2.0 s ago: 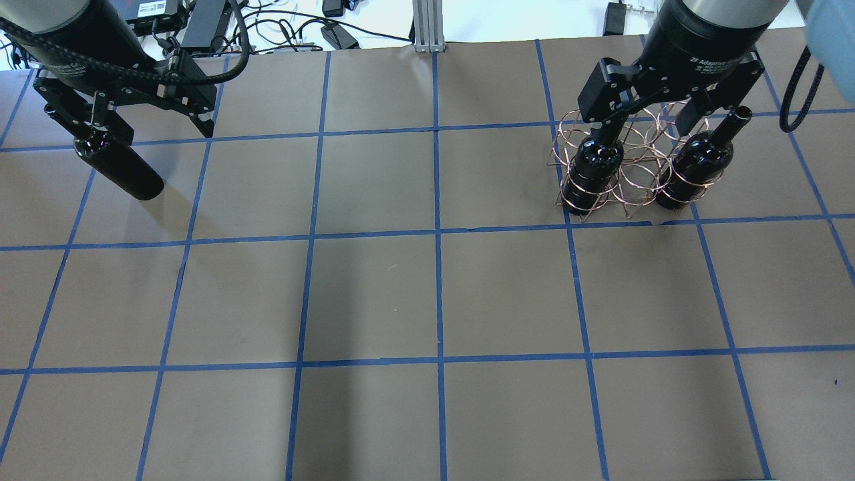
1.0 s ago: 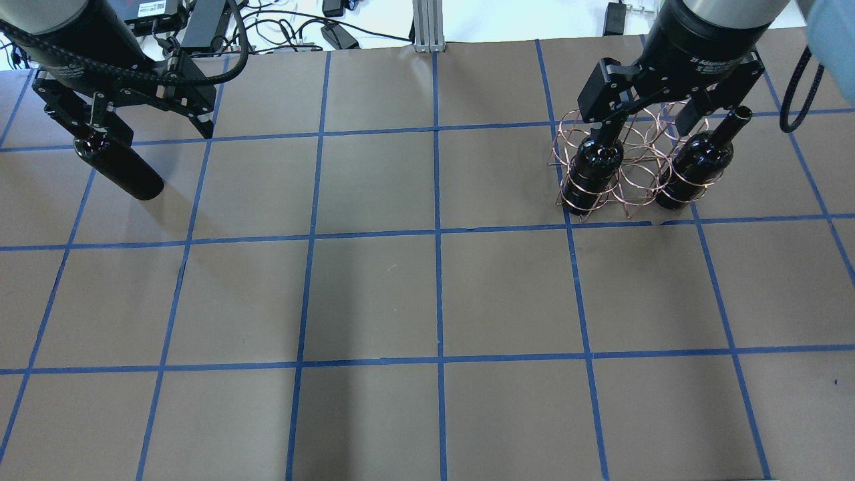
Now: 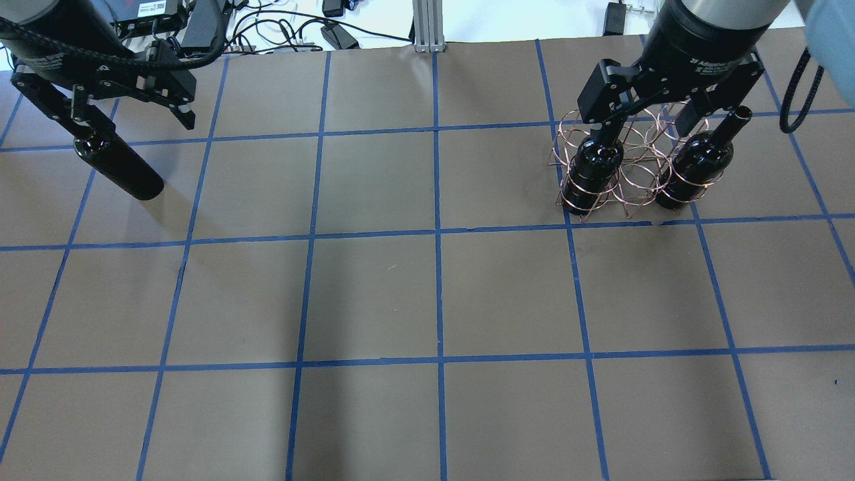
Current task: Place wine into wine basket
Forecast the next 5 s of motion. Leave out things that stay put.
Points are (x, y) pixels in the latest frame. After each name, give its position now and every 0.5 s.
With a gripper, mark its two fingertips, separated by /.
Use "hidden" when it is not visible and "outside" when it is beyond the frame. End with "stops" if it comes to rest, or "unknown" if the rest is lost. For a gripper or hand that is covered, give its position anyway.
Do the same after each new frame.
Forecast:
robot's left gripper: (105, 133)/(177, 123) (10, 131)/(79, 126) outside/(52, 111) (6, 108)/(62, 107) (20, 113)/(72, 113) (34, 115)/(84, 114) (48, 117)/(95, 114) (50, 124)/(94, 121) (50, 128)/(93, 125) (50, 131)/(90, 129) (64, 132)/(81, 131)

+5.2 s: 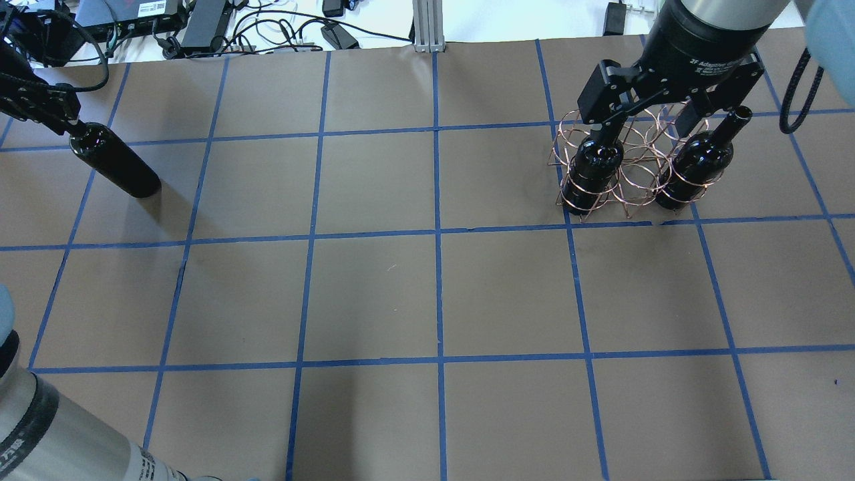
dark wine bottle: (108, 154) (157, 140) (205, 126) (253, 122) (301, 158) (338, 201) (353, 230) (361, 249) (365, 261) stops
robot's left gripper: (63, 130)/(80, 129) (74, 98)/(93, 98) (146, 87)/(166, 85) (223, 94)/(243, 90) (280, 136)/(301, 133) (322, 184)/(342, 181) (328, 205)/(349, 203) (340, 220)/(361, 219) (342, 231)/(363, 229) (331, 224)/(373, 221) (287, 172)/(351, 162)

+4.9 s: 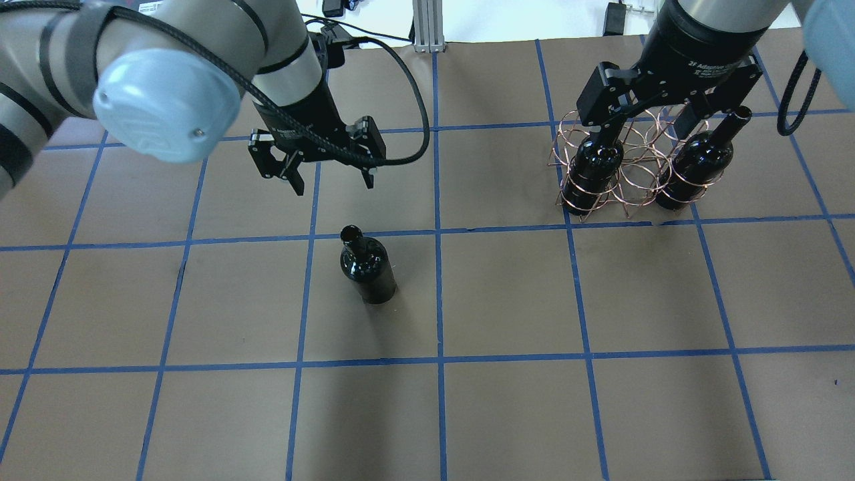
robot's left gripper: (303, 189)/(367, 182) (201, 123)/(268, 111) (148, 109)/(218, 97) (150, 126)/(220, 115) (151, 133)/(221, 122) (151, 135)/(221, 124) (150, 135)/(220, 124) (150, 135)/(220, 124) (149, 142)/(219, 131) (128, 149)/(202, 142) (138, 150)/(211, 142)
robot's right gripper: (597, 139)/(675, 132) (594, 139)/(672, 133) (524, 151)/(600, 146) (431, 178)/(504, 173) (374, 194)/(444, 192) (345, 195)/(411, 194) (328, 213)/(392, 213) (327, 231)/(388, 229) (328, 246)/(387, 243) (340, 245)/(376, 243) (343, 242)/(374, 240)

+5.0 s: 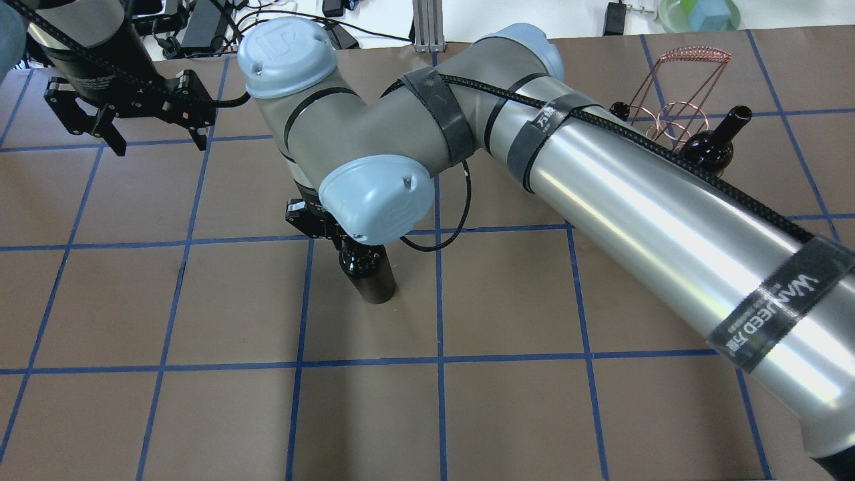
dark wine bottle: (367, 266) (366, 263) (365, 261) (399, 248) (469, 224) (576, 196) (627, 163) (679, 130) (674, 125) (670, 120) (666, 123)
robot's right gripper: (343, 242)/(375, 240) (345, 239)/(378, 237) (348, 235)/(370, 234) (356, 224)/(378, 223) (444, 186)/(468, 184) (602, 149)/(628, 145) (690, 120)/(716, 116) (698, 76)/(723, 71) (693, 62)/(716, 57) (687, 67)/(710, 63) (682, 75)/(704, 71)

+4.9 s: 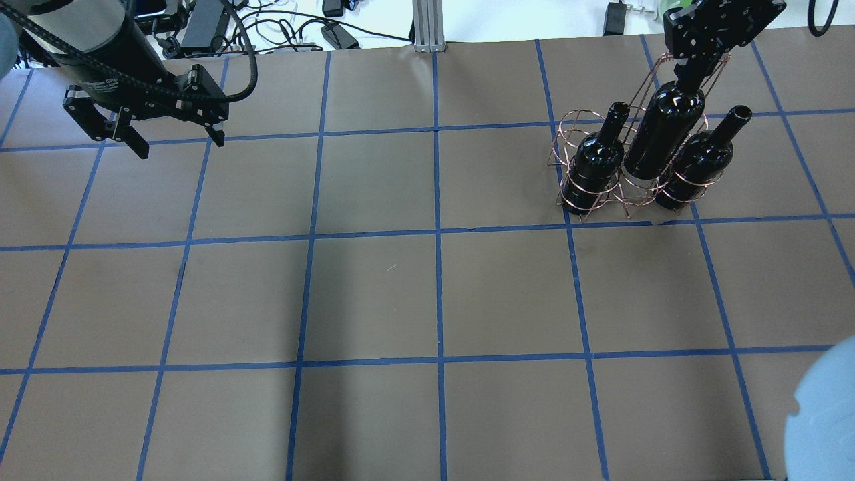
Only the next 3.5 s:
dark wine bottle: (667, 122) (662, 129) (654, 144) (648, 159) stops
robot's right gripper: (684, 73)/(706, 69) (678, 80)/(700, 76) (665, 101)/(685, 97) (662, 106)/(683, 102) (658, 91)/(718, 79) (689, 92)/(767, 77) (642, 126)/(725, 118) (604, 124)/(688, 119)

